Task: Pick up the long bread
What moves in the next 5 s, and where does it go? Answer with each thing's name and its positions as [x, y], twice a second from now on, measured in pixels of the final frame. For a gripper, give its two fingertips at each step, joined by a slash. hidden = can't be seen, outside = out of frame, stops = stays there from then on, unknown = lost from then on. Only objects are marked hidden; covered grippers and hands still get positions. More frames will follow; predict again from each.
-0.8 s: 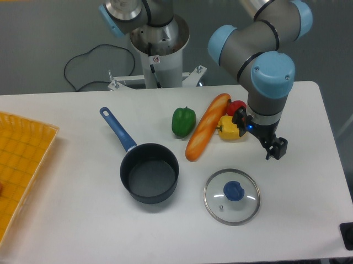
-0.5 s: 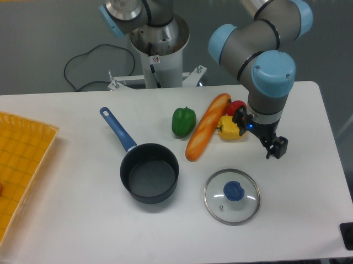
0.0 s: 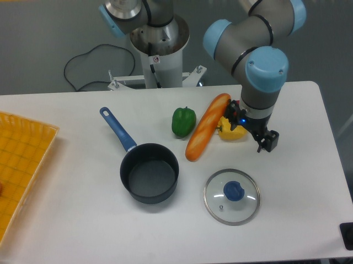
long bread loaf: [207, 127] [207, 127] [207, 127] [207, 127] [207, 127] [207, 127] [207, 127] [207, 127] [210, 127] [219, 128] [226, 129]
yellow bell pepper: [233, 128] [233, 128] [233, 128] [233, 128] [233, 128] [233, 128] [233, 128] [233, 128] [234, 129] [239, 133] [242, 135]
red bell pepper: [238, 111] [238, 111] [238, 111] [238, 111] [238, 111] [238, 111] [238, 111] [238, 111] [239, 112] [247, 115] [255, 118]
gripper: [259, 150]/[234, 130] [235, 134]/[209, 118] [215, 140]/[188, 130] [210, 146]/[184, 136] [208, 148]/[183, 138] [206, 152]/[181, 142] [206, 152]/[183, 142] [203, 151]/[185, 144] [198, 149]/[194, 148] [207, 146]/[204, 145] [222, 146]/[219, 144]

